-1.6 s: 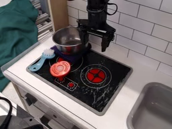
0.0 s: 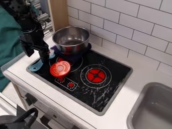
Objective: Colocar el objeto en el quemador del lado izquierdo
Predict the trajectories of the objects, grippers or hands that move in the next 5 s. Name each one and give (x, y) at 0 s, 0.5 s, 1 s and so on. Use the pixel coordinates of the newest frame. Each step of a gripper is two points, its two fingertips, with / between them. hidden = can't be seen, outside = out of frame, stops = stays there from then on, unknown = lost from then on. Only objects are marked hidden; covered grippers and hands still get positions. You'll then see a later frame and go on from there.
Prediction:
blue scrub brush: (42, 60) (43, 60) (43, 59) (41, 55) (34, 46) (56, 44) (87, 52) (102, 63) (107, 66) (107, 71) (107, 71)
black robot gripper: (29, 57)/(44, 63) (32, 59)/(47, 64) (35, 60)/(47, 65) (35, 59)/(43, 62) (30, 50)/(38, 53) (51, 48)/(60, 52) (79, 57)/(90, 60) (94, 68)/(105, 71) (98, 65)/(111, 69) (93, 59)/(111, 66) (89, 56)/(110, 62)

